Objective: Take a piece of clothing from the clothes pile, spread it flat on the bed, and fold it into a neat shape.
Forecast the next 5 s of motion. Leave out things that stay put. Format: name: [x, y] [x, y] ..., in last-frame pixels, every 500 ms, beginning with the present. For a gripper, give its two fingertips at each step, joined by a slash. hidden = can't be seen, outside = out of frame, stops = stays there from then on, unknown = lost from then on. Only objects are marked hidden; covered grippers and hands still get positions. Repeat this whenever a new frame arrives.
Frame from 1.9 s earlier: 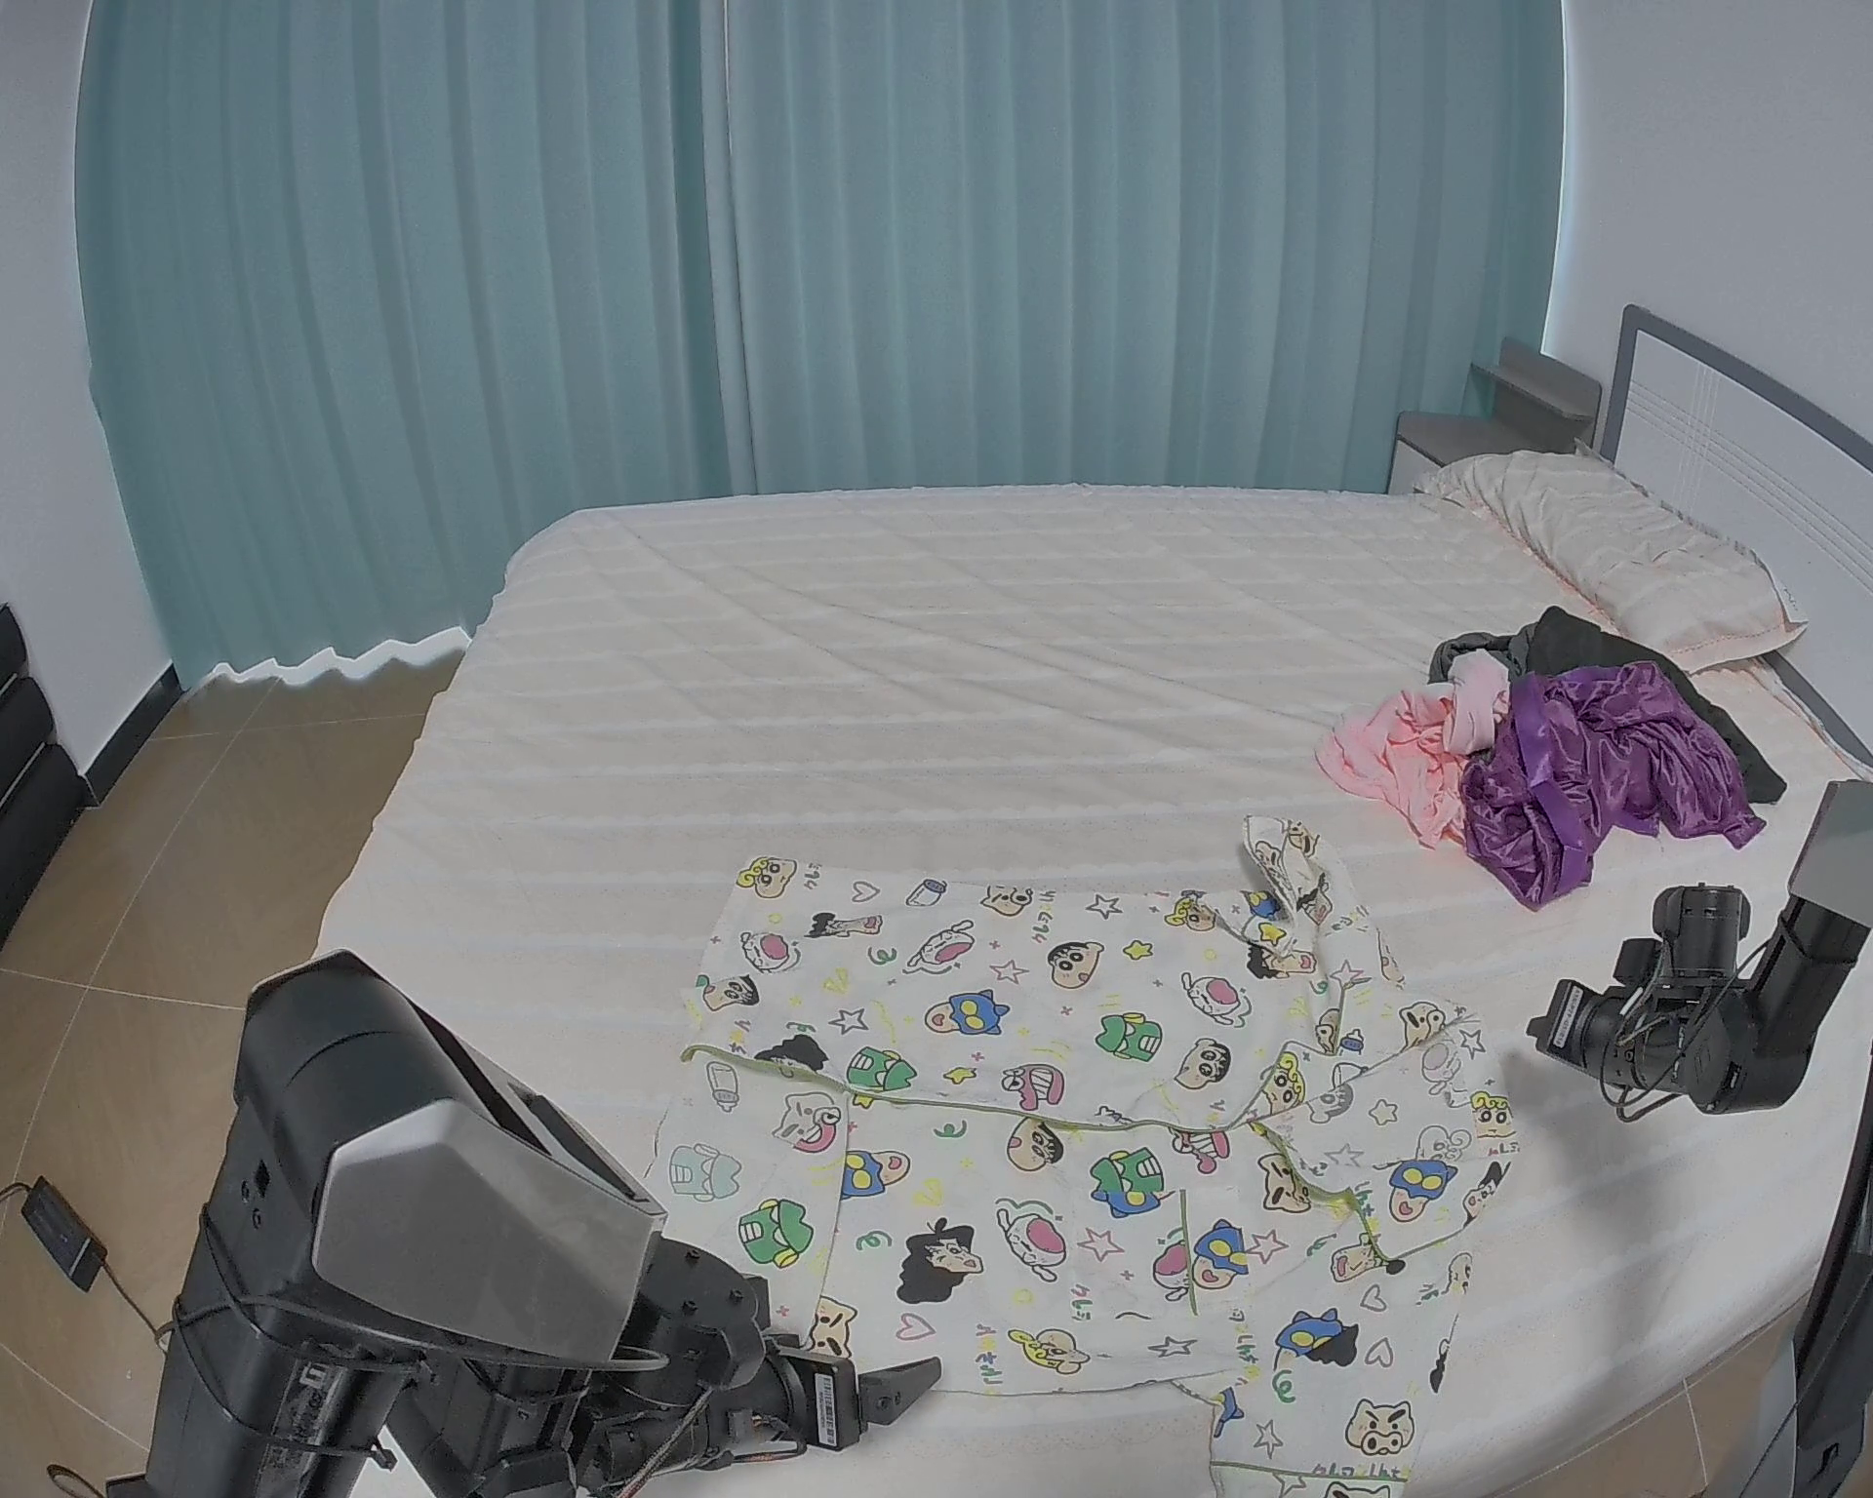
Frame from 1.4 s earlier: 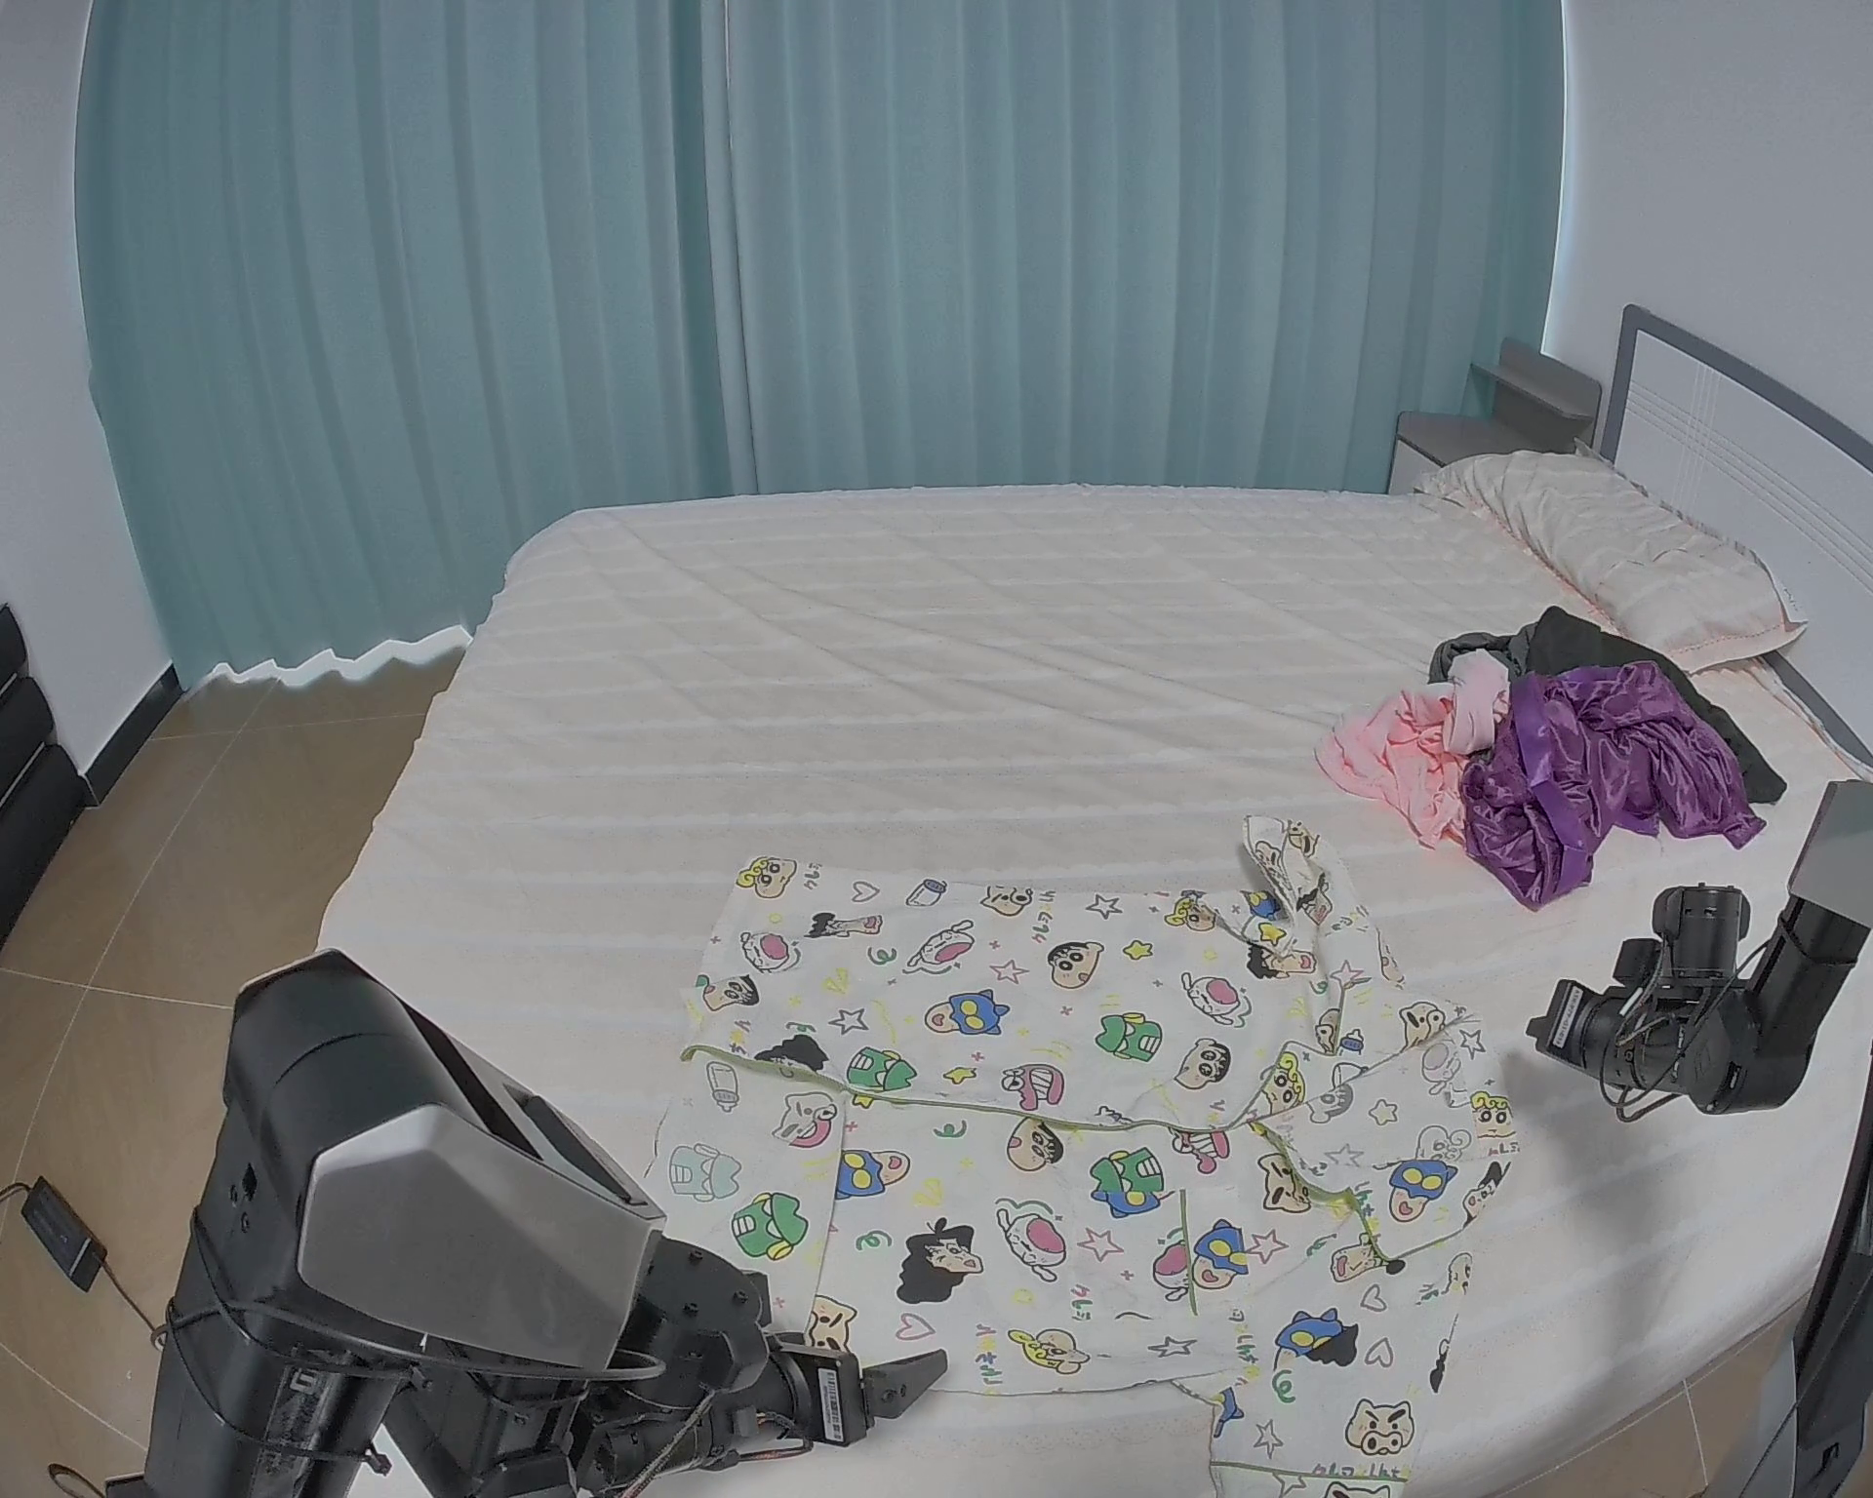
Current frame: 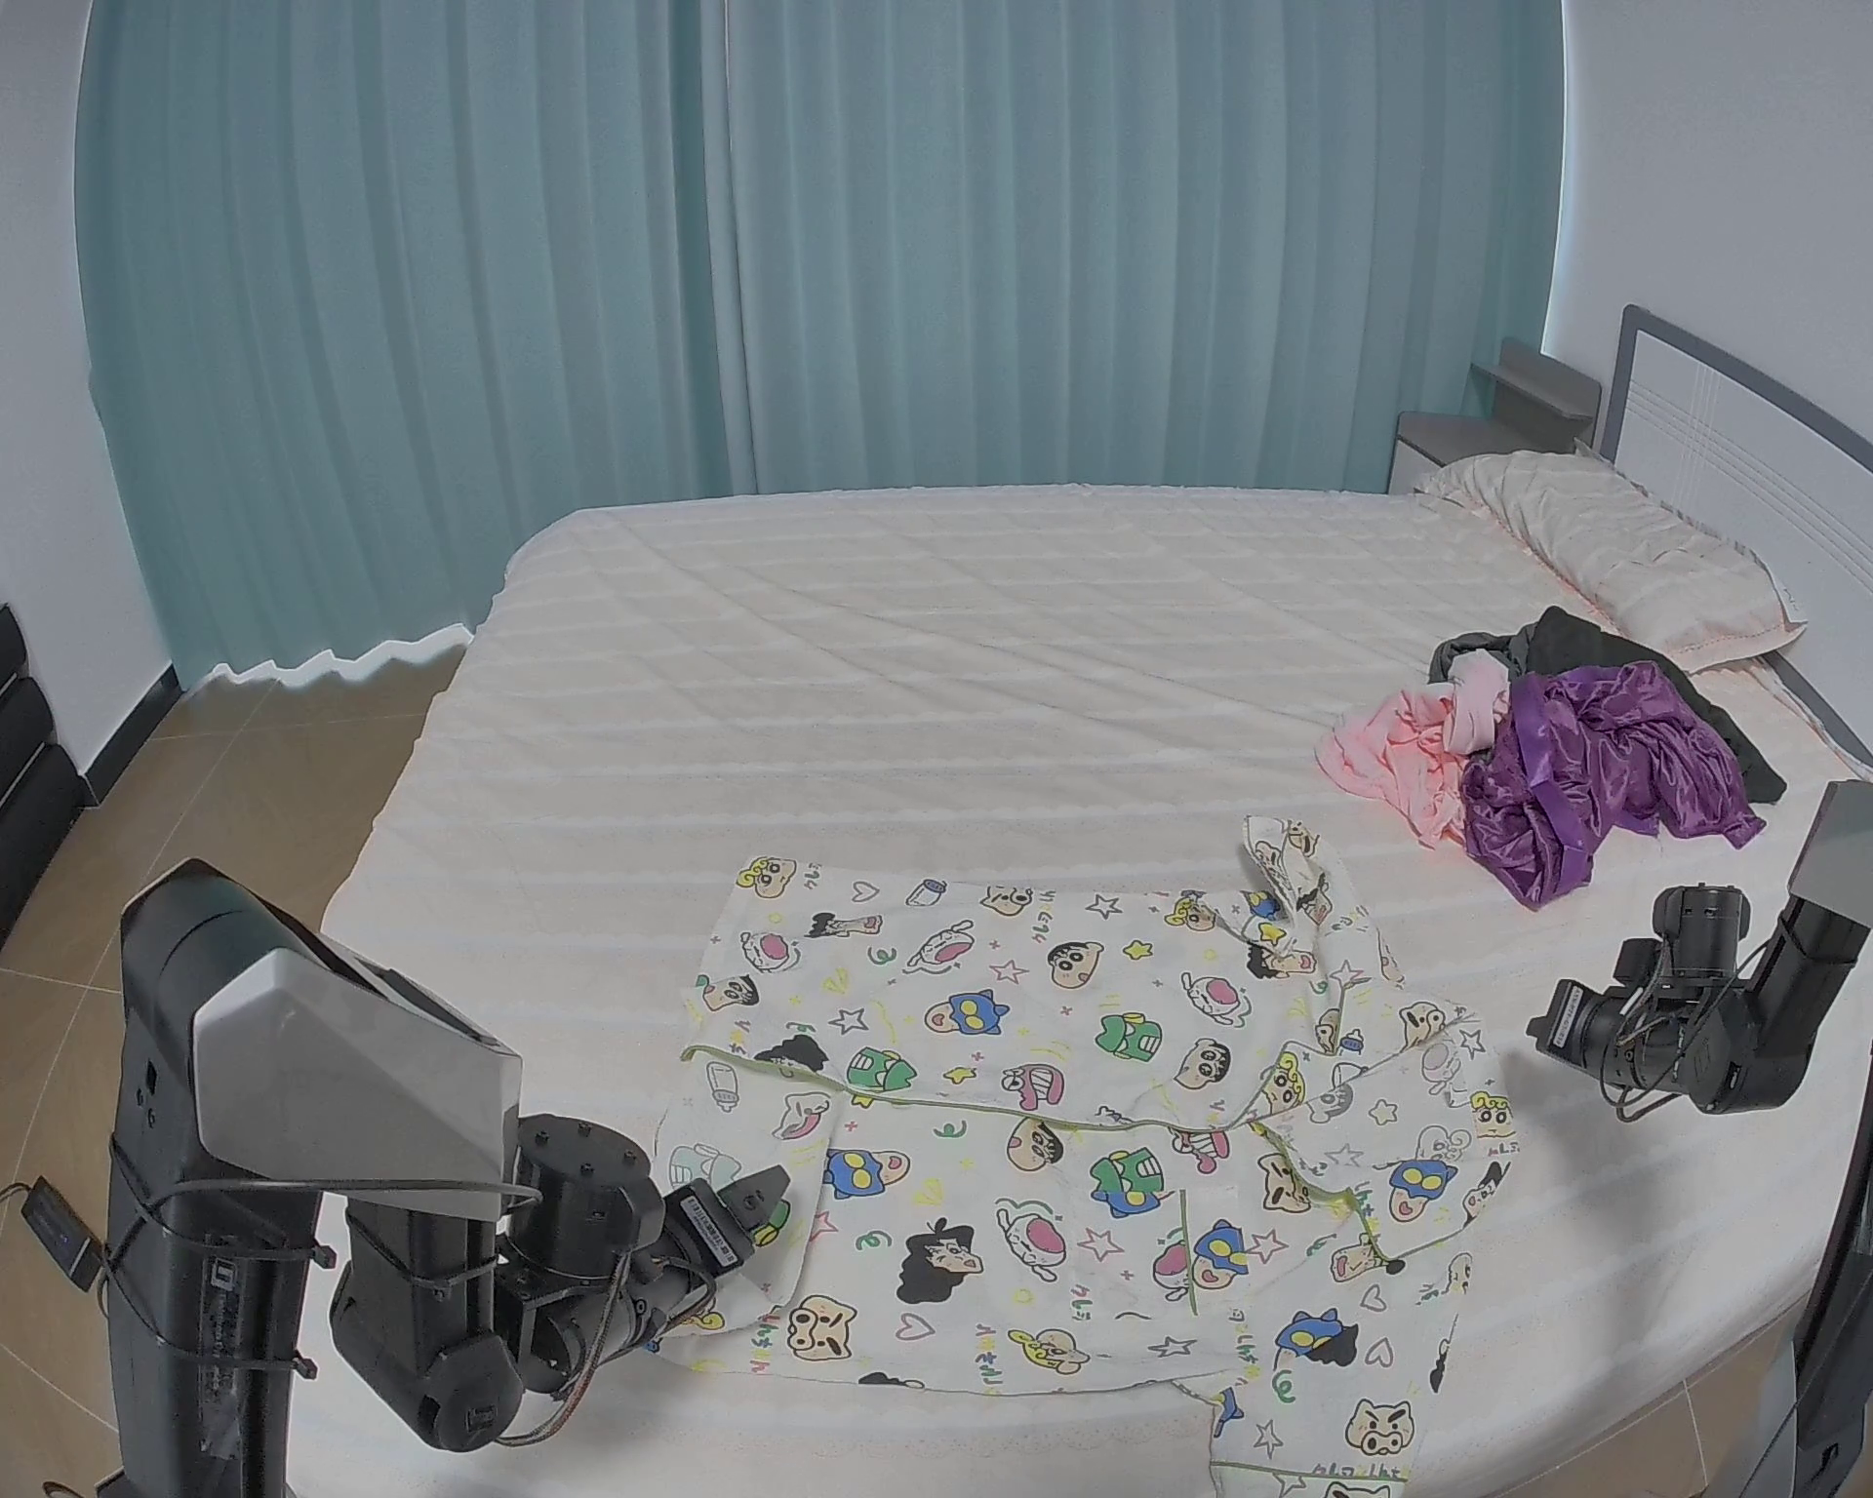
white cartoon-print pajama shirt: [1095, 1150] [1095, 1150] [1092, 1150] [1085, 1150] [1076, 1150] [1074, 1150] [1074, 1150] [1074, 1150] [1072, 1147] [1043, 1150] [1008, 1154]
robot's left gripper: [667, 1232]/[776, 1173] [684, 1239]/[797, 1183] [724, 1204]/[729, 1201] [662, 1126]/[666, 1123] [629, 1085]/[634, 1082] [616, 1084]/[620, 1080] [532, 1122]/[622, 1058] [556, 1135]/[642, 1065] [591, 1145]/[679, 1075] [602, 1158]/[693, 1090] [606, 1143]/[693, 1071]
robot's right gripper: [1533, 1028]/[1536, 1030] [1534, 1026]/[1537, 1028] [1535, 1024]/[1539, 1026] [1536, 1022]/[1540, 1024] [1536, 1022]/[1539, 1024] [1535, 1023]/[1538, 1025] [1536, 1021]/[1540, 1023] [1534, 1009]/[1538, 1011] [1534, 1002]/[1537, 1005] [1530, 992]/[1533, 995] [1450, 938]/[1455, 942]

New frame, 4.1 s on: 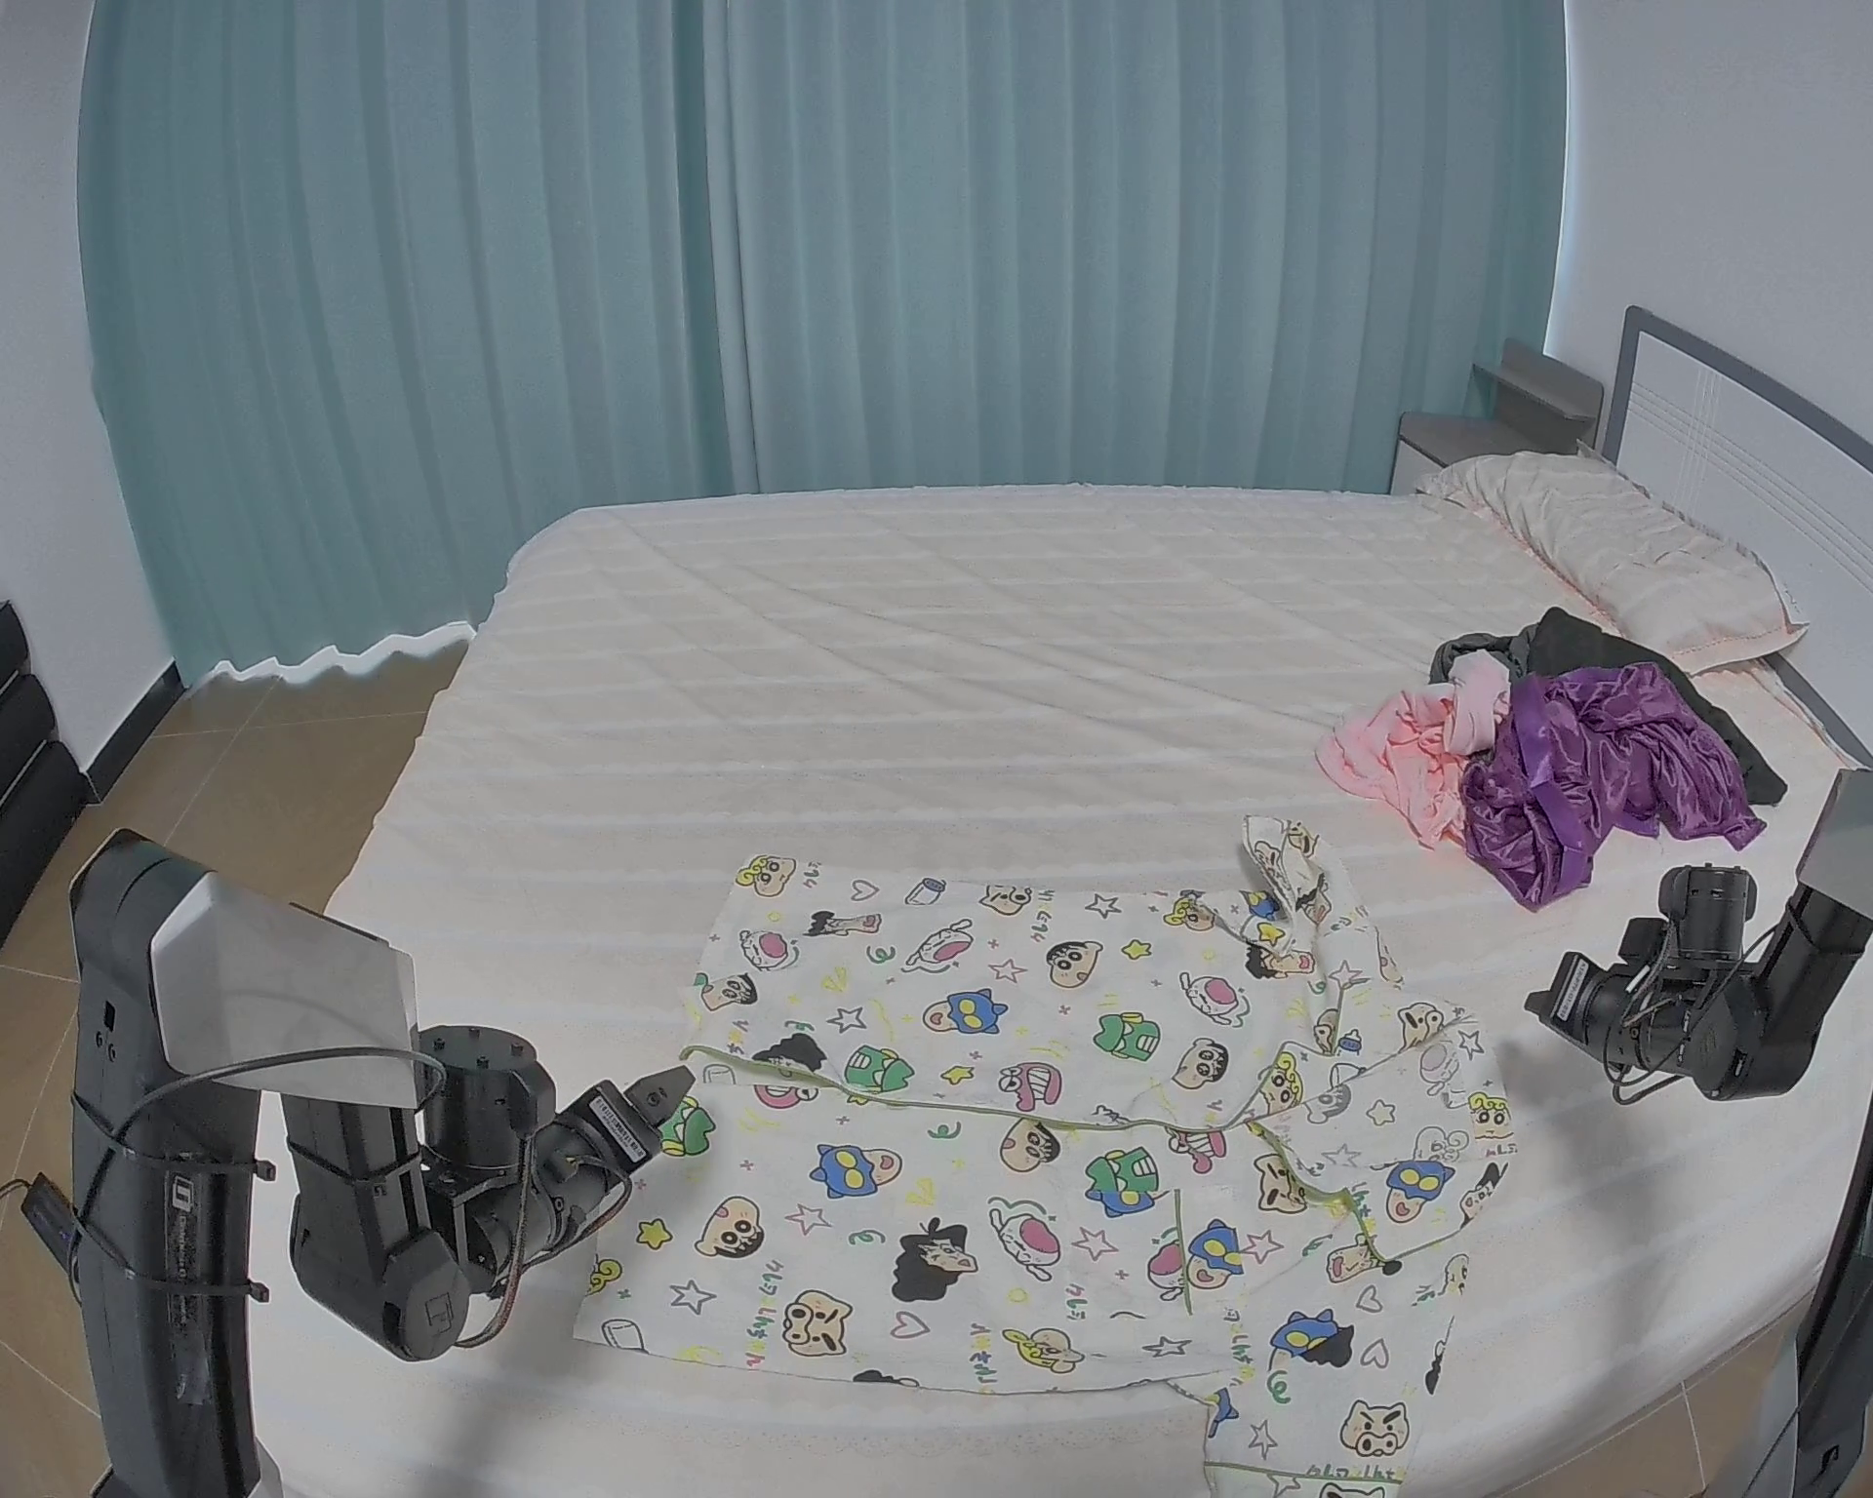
white cartoon-print pajama shirt: [1071, 1147] [1036, 1151] [1001, 1155] [966, 1159] stops
robot's right gripper: [1533, 1002]/[1536, 1004] [1522, 984]/[1525, 987] [1410, 924]/[1431, 941] [1196, 841]/[1285, 907] [1119, 885]/[1213, 944] [1109, 909]/[1203, 962] [1109, 724]/[1180, 796] [1185, 800]/[1264, 860] [1173, 827]/[1259, 873] [1215, 881]/[1224, 885] [1271, 863]/[1275, 866]

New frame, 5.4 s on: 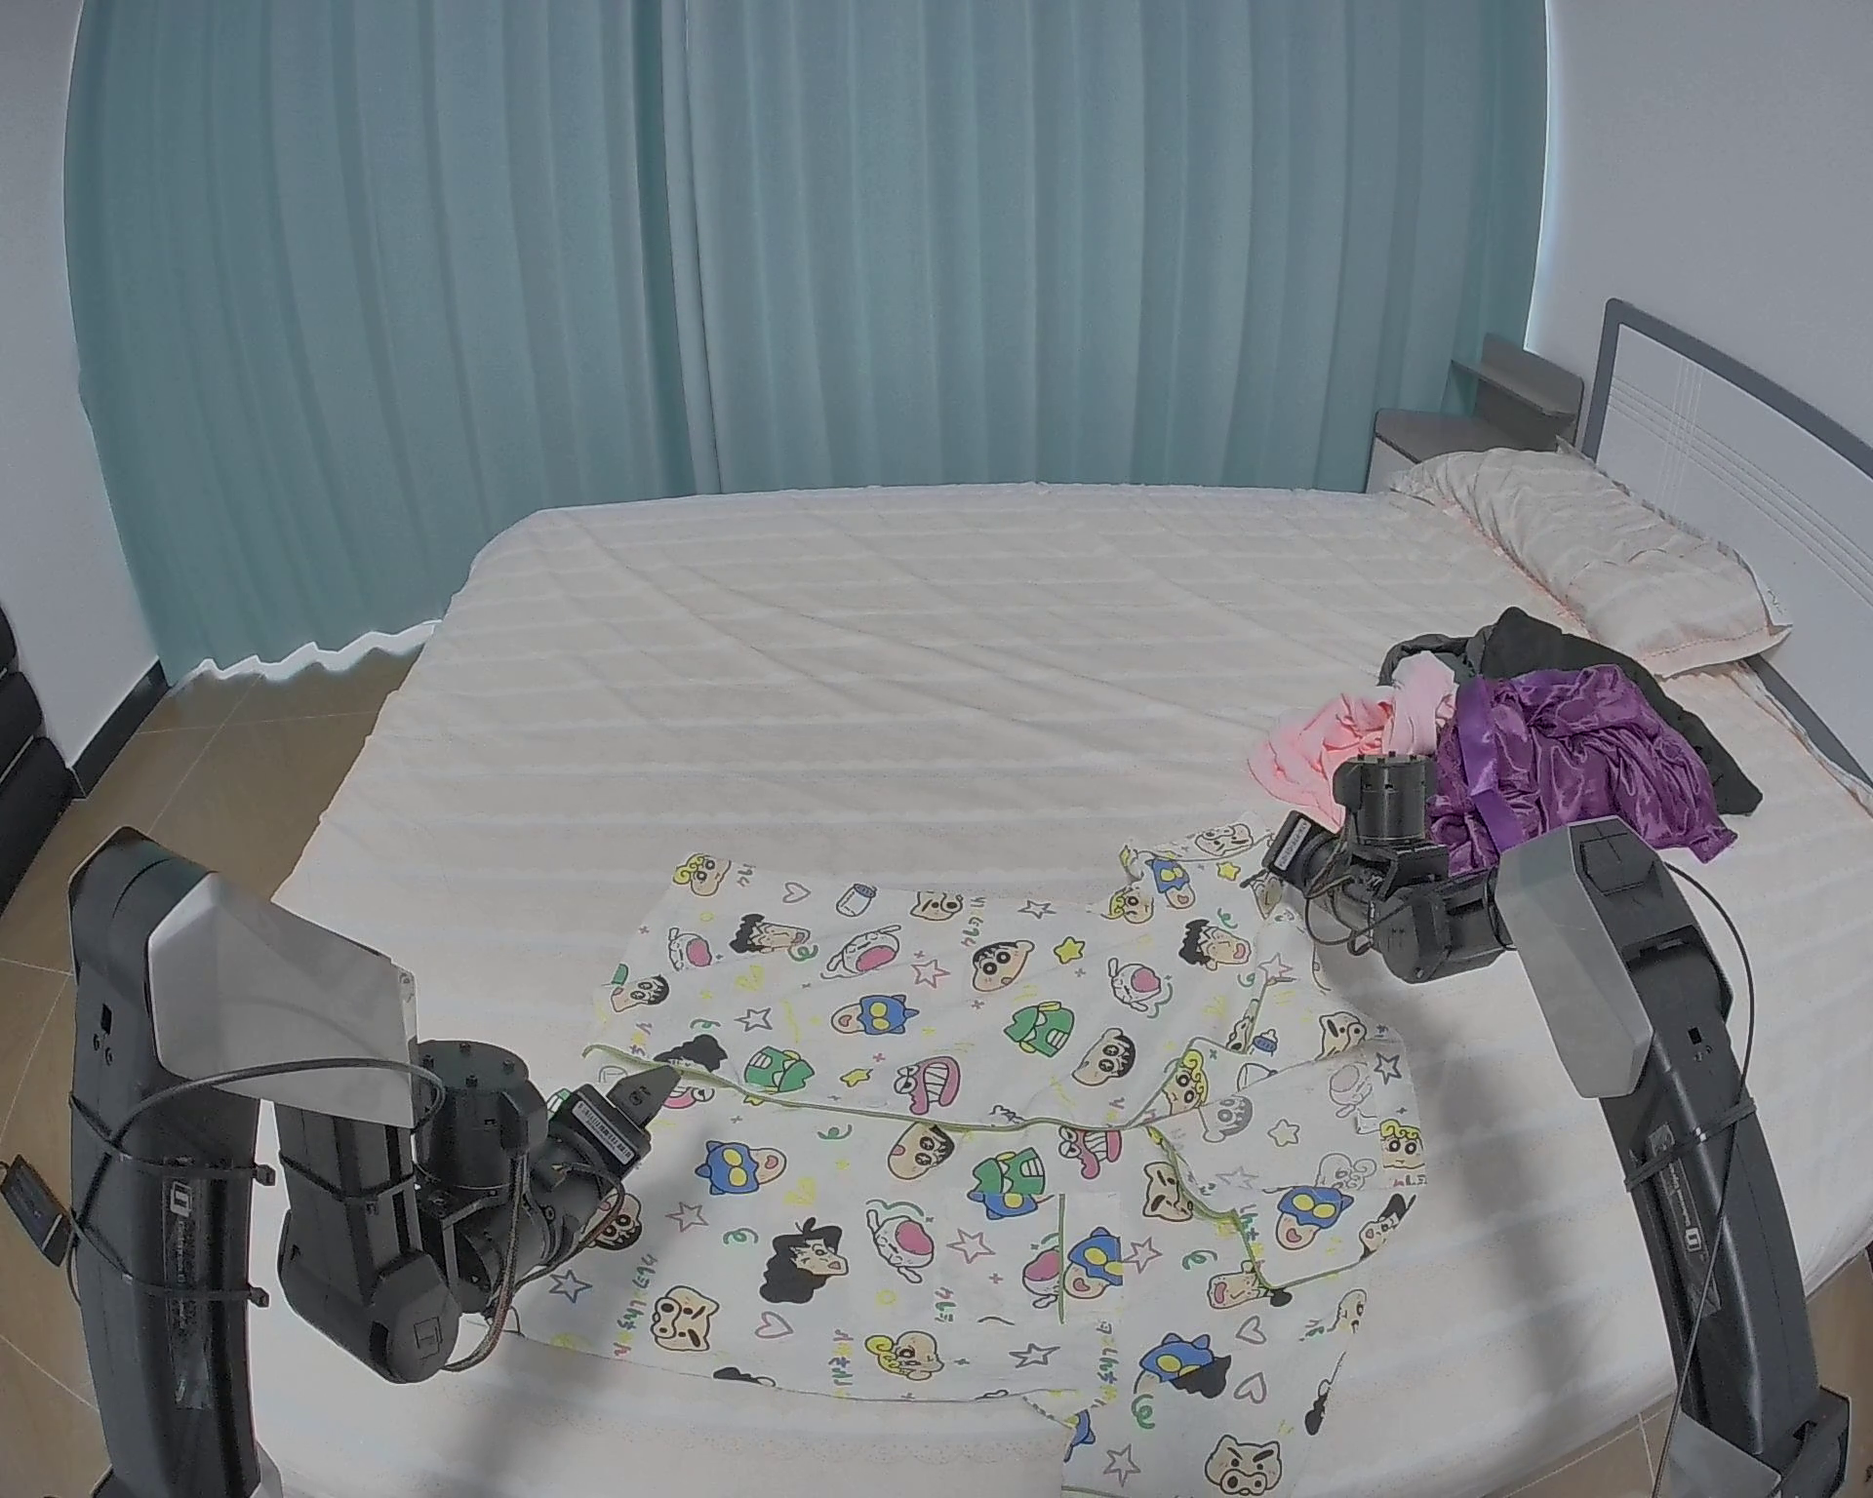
white cartoon-print pajama shirt: [980, 1144] [980, 1144] [980, 1130] [980, 1087] [980, 1031] [980, 998] stops
robot's left gripper: [593, 1161]/[670, 1076] [594, 1160]/[670, 1075] [582, 1165]/[657, 1077] [563, 1180]/[634, 1087] [543, 1231]/[623, 1147] [537, 1196]/[630, 1127] [554, 1162]/[648, 1094] [558, 1084]/[563, 1080] [532, 1026]/[535, 1021] stops
robot's right gripper: [1293, 850]/[1297, 852] [1258, 832]/[1334, 879] [1314, 887]/[1401, 938] [1348, 973]/[1443, 1022] [1357, 1099]/[1440, 1165] [1336, 1151]/[1426, 1209] [1330, 1155]/[1422, 1211] [1296, 1202]/[1395, 1248] [1217, 1201]/[1322, 1226] [1195, 1195]/[1297, 1219] [1249, 1161]/[1272, 1167]

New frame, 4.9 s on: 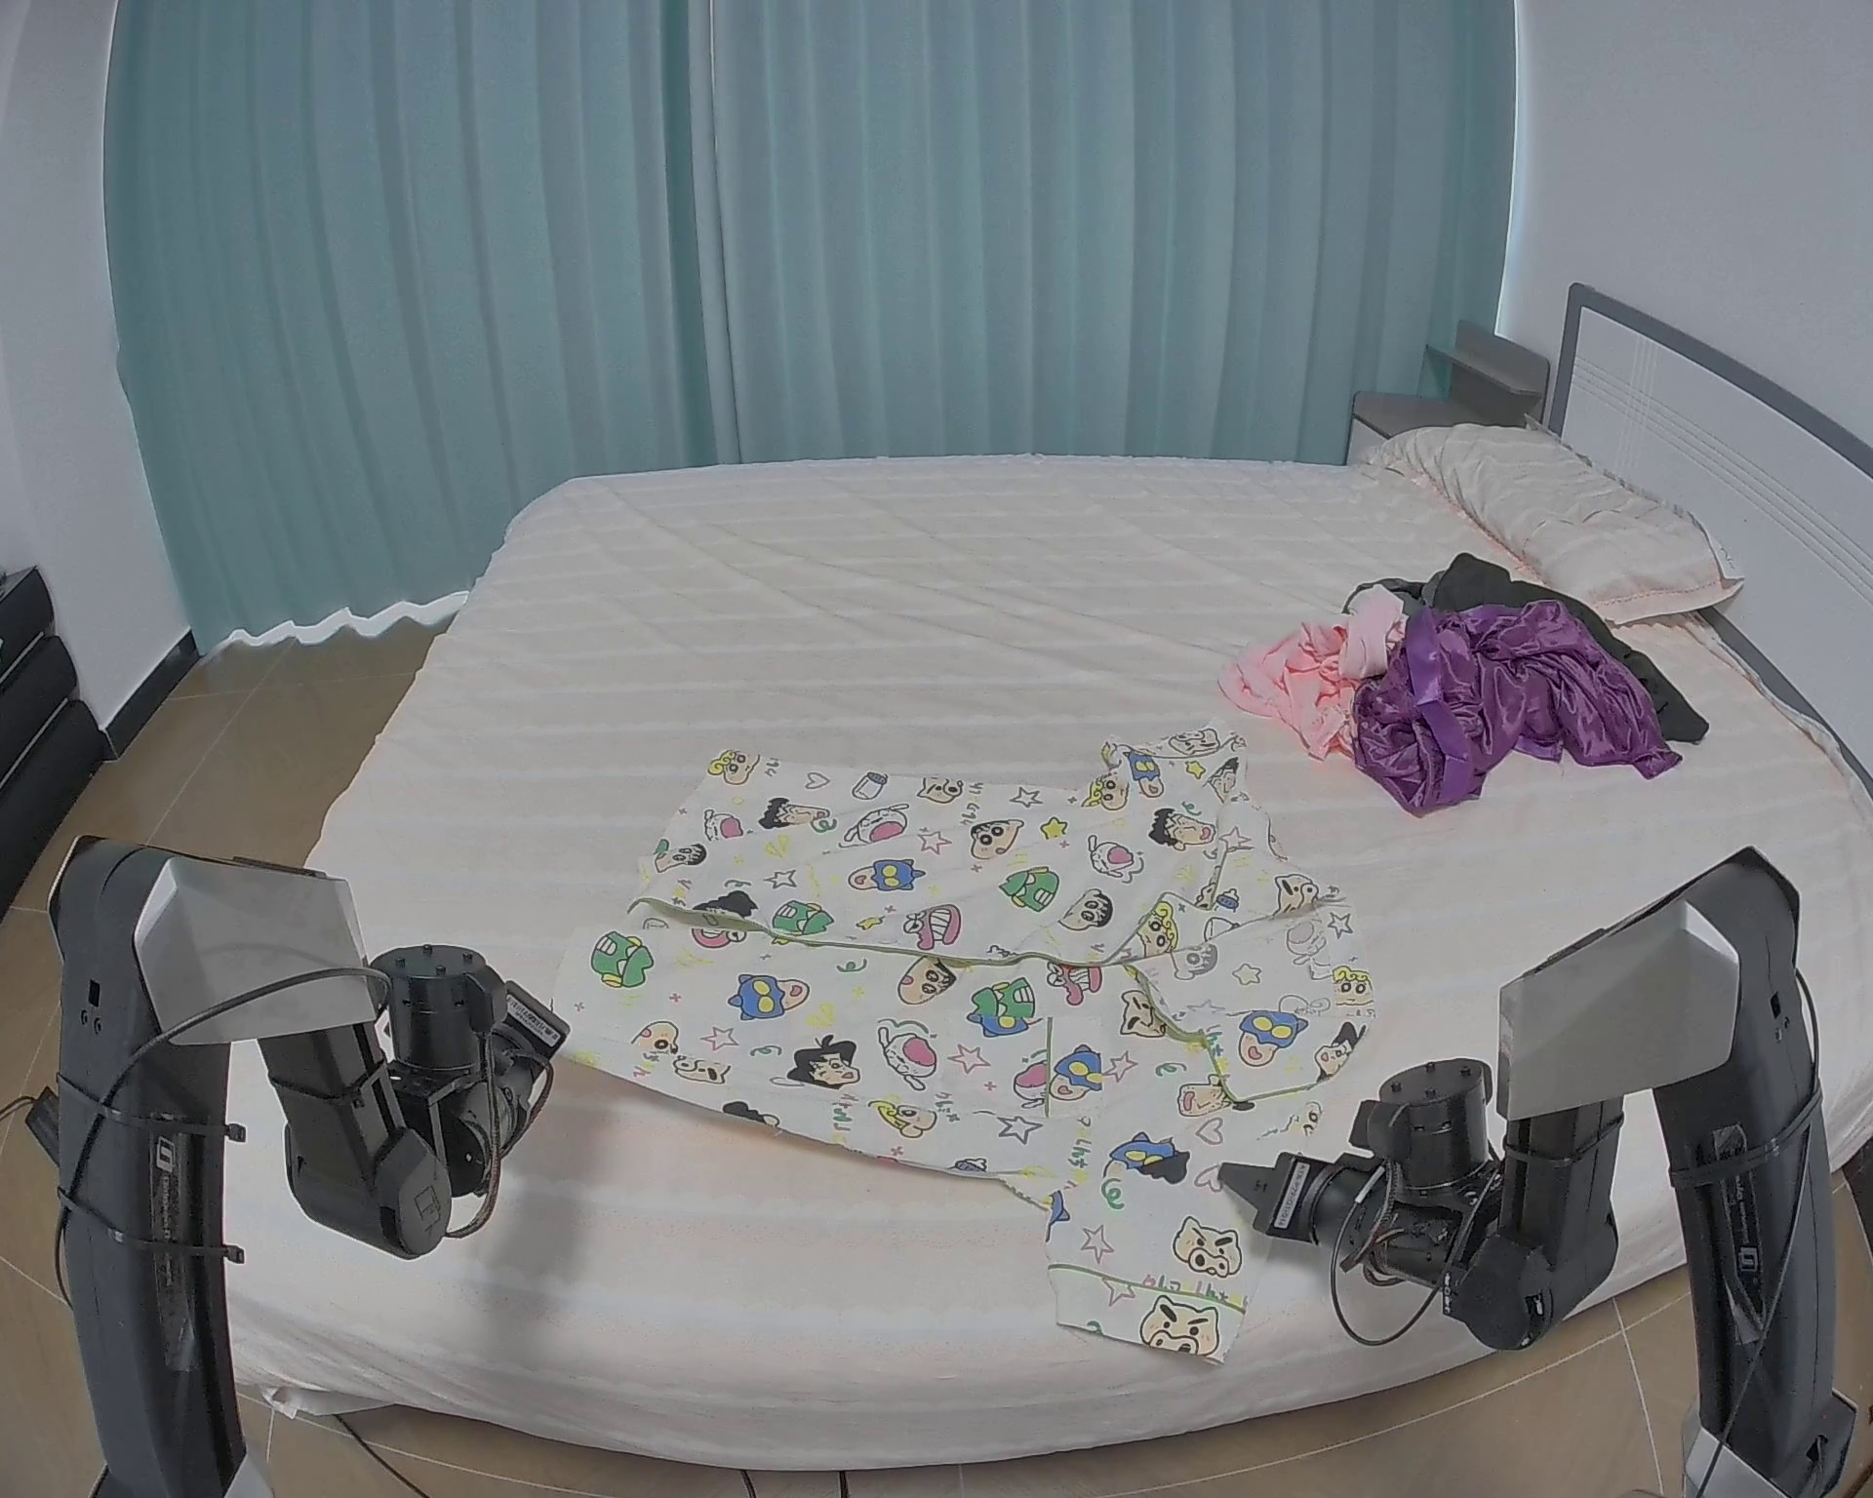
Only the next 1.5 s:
robot's right gripper: [1225, 1167]/[1288, 1182] [1287, 1085]/[1291, 1086] [1291, 1024]/[1319, 1035] [1357, 1012]/[1443, 1055]

